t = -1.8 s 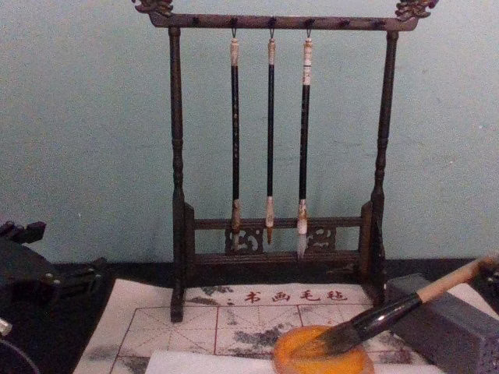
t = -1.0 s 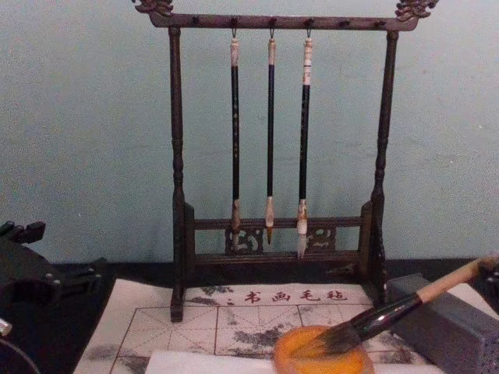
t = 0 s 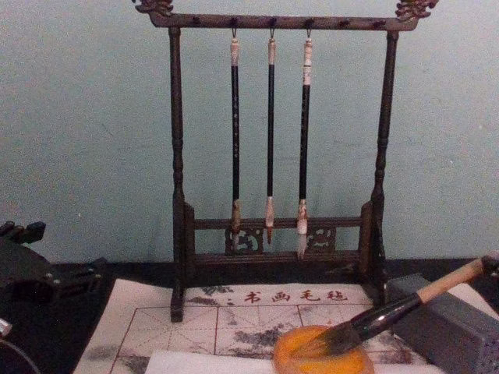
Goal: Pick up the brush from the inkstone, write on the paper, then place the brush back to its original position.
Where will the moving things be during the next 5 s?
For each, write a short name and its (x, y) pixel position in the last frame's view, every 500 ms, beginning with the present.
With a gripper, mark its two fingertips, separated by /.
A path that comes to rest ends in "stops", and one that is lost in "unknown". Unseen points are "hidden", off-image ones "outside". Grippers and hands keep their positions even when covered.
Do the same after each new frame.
robot's right gripper: (487, 263)/outside outside outside outside (484, 234)/outside (465, 239)/(493, 281) (460, 230)/(483, 275) (467, 233)/(488, 281) (467, 233)/(488, 281) (467, 233)/(488, 281) (470, 241)/(483, 272)

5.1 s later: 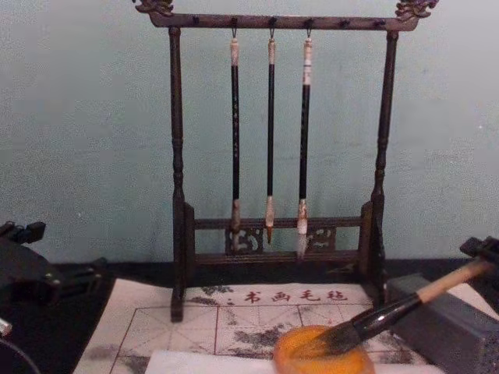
large calligraphy brush with black and wooden handle: (400, 305) (400, 305) (404, 303) (407, 300) (417, 285) (429, 266) (441, 256) (454, 261) (464, 271) (455, 271) (423, 273)
robot's right gripper: (471, 244)/(482, 270) (477, 253)/(481, 263) (477, 253)/(481, 263) (483, 249)/(487, 259) (493, 234)/(495, 245) outside outside outside outside outside outside

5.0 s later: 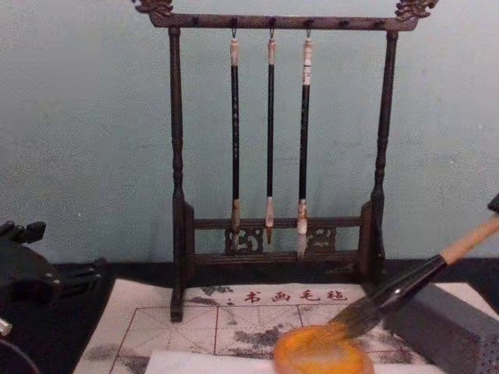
large calligraphy brush with black and wooden handle: (423, 273) (384, 276) (357, 284) (328, 284) (304, 290) (285, 300) (276, 308) (281, 307) (290, 301) (300, 294) (307, 286)
robot's right gripper: outside (455, 205)/(458, 216) (426, 212)/(429, 221) (391, 212)/(395, 221) (362, 211)/(367, 219) (340, 221)/(345, 228) (327, 228)/(332, 235) (330, 228)/(336, 234) (341, 223)/(347, 229) (355, 216)/(361, 223) (366, 203)/(371, 210)

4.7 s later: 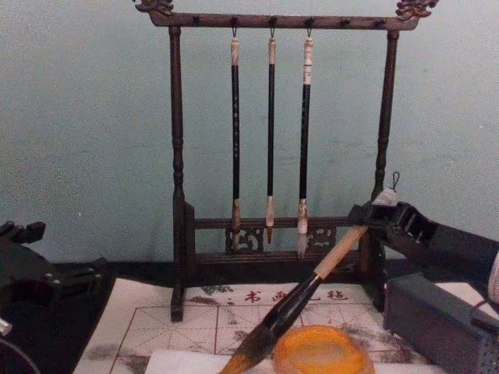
large calligraphy brush with black and wooden handle: (303, 291) (309, 282) (321, 273) (353, 266) (384, 268) (397, 281) (399, 289) (399, 294) (401, 297) (403, 300) (404, 302)
robot's right gripper: (358, 213)/(363, 219) (369, 201)/(374, 208) (377, 201)/(382, 208) (417, 194)/(422, 202) (452, 199)/(456, 208) (463, 213)/(468, 221) (465, 222)/(470, 230) (465, 228)/(470, 237) (469, 236)/(474, 245) (473, 243)/(478, 252) (473, 243)/(478, 252)

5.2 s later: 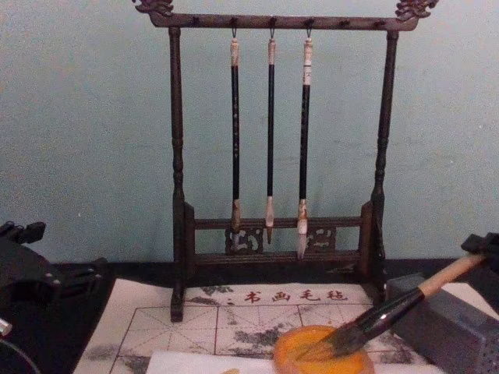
robot's right gripper: (472, 243)/(477, 252) (465, 232)/(480, 260) (461, 224)/(486, 269) (476, 216)/outside outside outside stops

